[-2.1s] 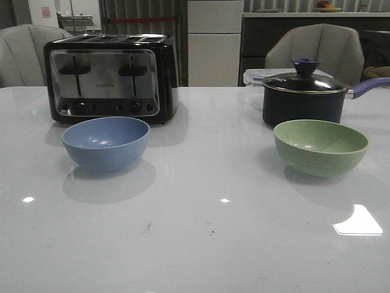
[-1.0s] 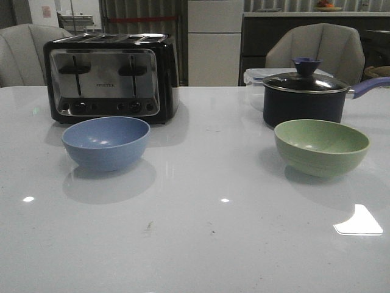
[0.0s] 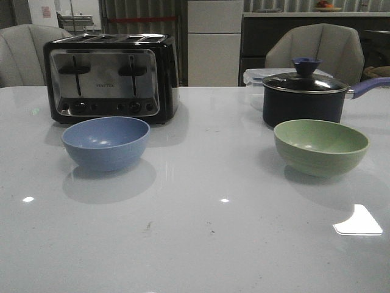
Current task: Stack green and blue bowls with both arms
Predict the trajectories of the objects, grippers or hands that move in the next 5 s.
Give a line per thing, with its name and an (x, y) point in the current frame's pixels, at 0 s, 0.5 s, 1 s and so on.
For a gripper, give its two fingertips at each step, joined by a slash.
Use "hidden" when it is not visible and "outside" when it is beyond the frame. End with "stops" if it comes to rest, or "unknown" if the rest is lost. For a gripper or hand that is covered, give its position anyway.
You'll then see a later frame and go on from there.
green bowl: (321, 148) (321, 148) (321, 148) (321, 148) (296, 134) (238, 143) (202, 185) stops
robot's left gripper: outside outside outside outside outside outside outside outside outside outside/(23, 88) (57, 134)/(90, 137)
robot's right gripper: outside outside (375, 128)/outside (346, 152)/(380, 153) (343, 121)/(356, 121) (251, 143)/(263, 142) (231, 178)/(246, 175) (231, 100)/(254, 95) (365, 61)/(389, 52) outside outside

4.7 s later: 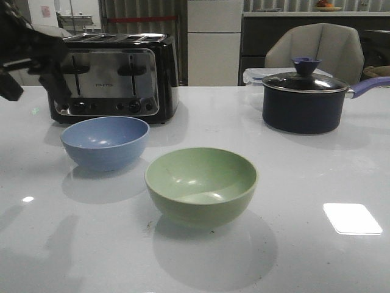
blue bowl: (105, 143) (108, 144) (108, 136) (119, 99) (167, 135) (205, 164) (201, 170) stops
robot's left gripper: (26, 104)/(63, 108) (66, 142)/(93, 145) (74, 142)/(82, 143) (88, 73)/(96, 74) (162, 110)/(170, 112) (169, 151)/(176, 153) (153, 121)/(174, 128) (29, 53)/(53, 61) outside outside outside

